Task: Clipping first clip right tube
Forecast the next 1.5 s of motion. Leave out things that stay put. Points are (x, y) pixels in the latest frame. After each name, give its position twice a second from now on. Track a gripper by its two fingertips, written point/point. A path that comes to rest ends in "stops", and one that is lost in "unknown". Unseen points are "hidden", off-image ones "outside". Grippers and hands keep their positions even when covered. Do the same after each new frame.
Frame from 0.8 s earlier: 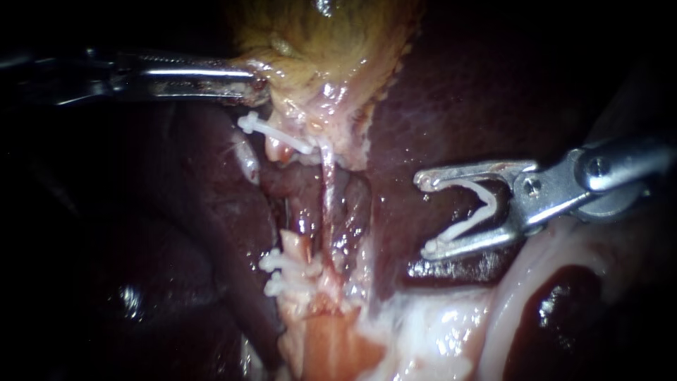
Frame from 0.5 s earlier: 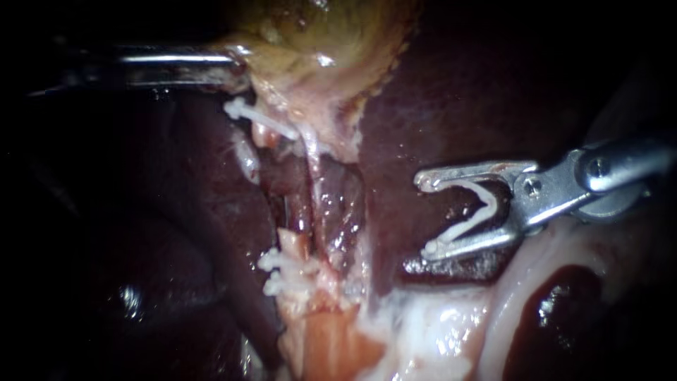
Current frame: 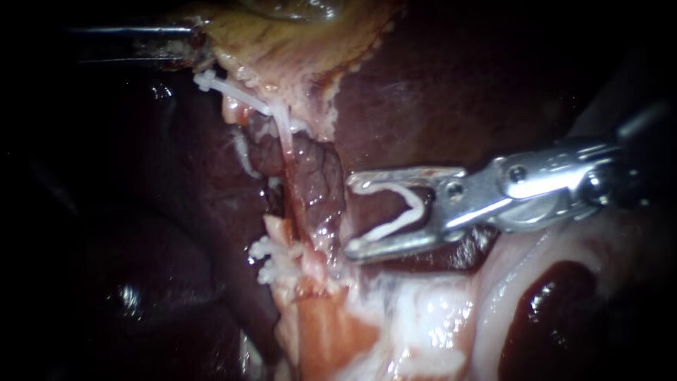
white plastic clip: (391, 213) (337, 262) (314, 284) (307, 288)
right gripper: (348, 182)/(346, 253) (285, 231)/(293, 304) (262, 262)/(269, 322) (259, 283)/(263, 314)

